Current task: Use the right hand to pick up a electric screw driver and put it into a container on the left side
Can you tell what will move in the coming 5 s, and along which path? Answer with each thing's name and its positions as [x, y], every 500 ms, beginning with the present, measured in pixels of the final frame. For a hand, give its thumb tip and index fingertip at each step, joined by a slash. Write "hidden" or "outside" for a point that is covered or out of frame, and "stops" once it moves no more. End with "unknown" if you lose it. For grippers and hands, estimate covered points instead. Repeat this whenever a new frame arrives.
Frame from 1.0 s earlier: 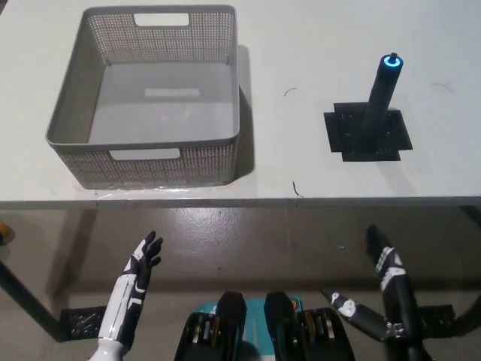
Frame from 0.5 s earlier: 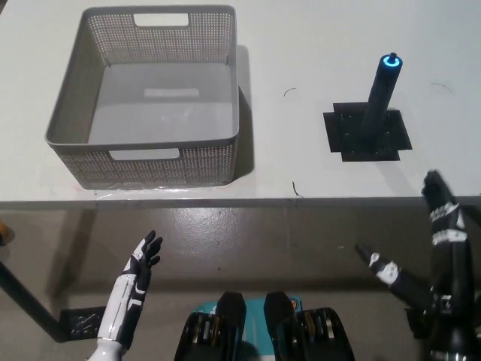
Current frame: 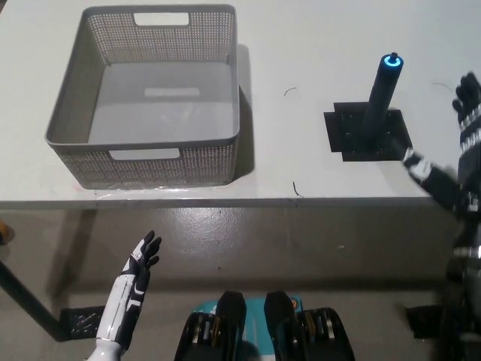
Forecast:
black cylindrical electric screwdriver: [381, 98] [381, 98] [381, 98] [381, 98] [381, 98] [379, 94] [374, 89] [368, 63] [364, 23] hidden [134, 21]
left robot hand: [144, 267]/[153, 232] [149, 271]/[156, 233] [154, 273]/[161, 235] [153, 274]/[160, 235] [155, 276]/[162, 238] [162, 280]/[170, 241] [166, 281]/[175, 241] [166, 280]/[174, 240] [172, 284]/[175, 246] [181, 294]/[176, 258] [189, 306]/[184, 268]
right robot hand: [392, 141]/[471, 73] [384, 94]/[441, 50] [368, 105]/[417, 69] [367, 110]/[413, 74] [364, 103]/[404, 80] [354, 89]/[393, 79] [355, 83]/[368, 70] [353, 61]/[360, 46] [346, 21]/[358, 5] outside [108, 14]/[96, 1]

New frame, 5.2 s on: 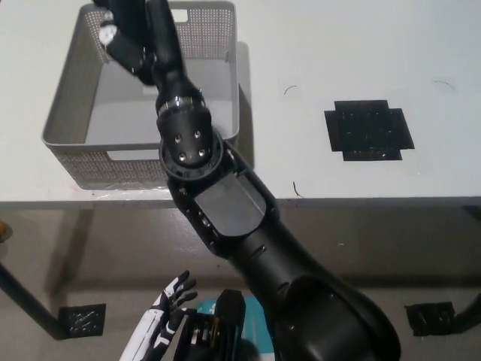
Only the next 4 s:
black cylindrical electric screwdriver: [134, 21] [172, 83] [182, 80] [169, 116] [139, 130] [121, 135] [135, 132] [151, 128] [156, 126]
left robot hand: [192, 311]/[188, 272] [207, 307]/[195, 274] [211, 309]/[199, 271] [214, 312]/[204, 271] [215, 310]/[206, 270] [214, 310]/[204, 272] [208, 304]/[198, 265] [186, 296]/[187, 259] [176, 288]/[184, 256]
right robot hand: [108, 14]/[96, 1] [158, 80]/[149, 60] [168, 74]/[166, 50] [169, 70]/[191, 34] [186, 36]/[236, 6] [270, 30]/[339, 0] [336, 150]/[398, 102] [358, 251]/[401, 201] [348, 286]/[388, 239]

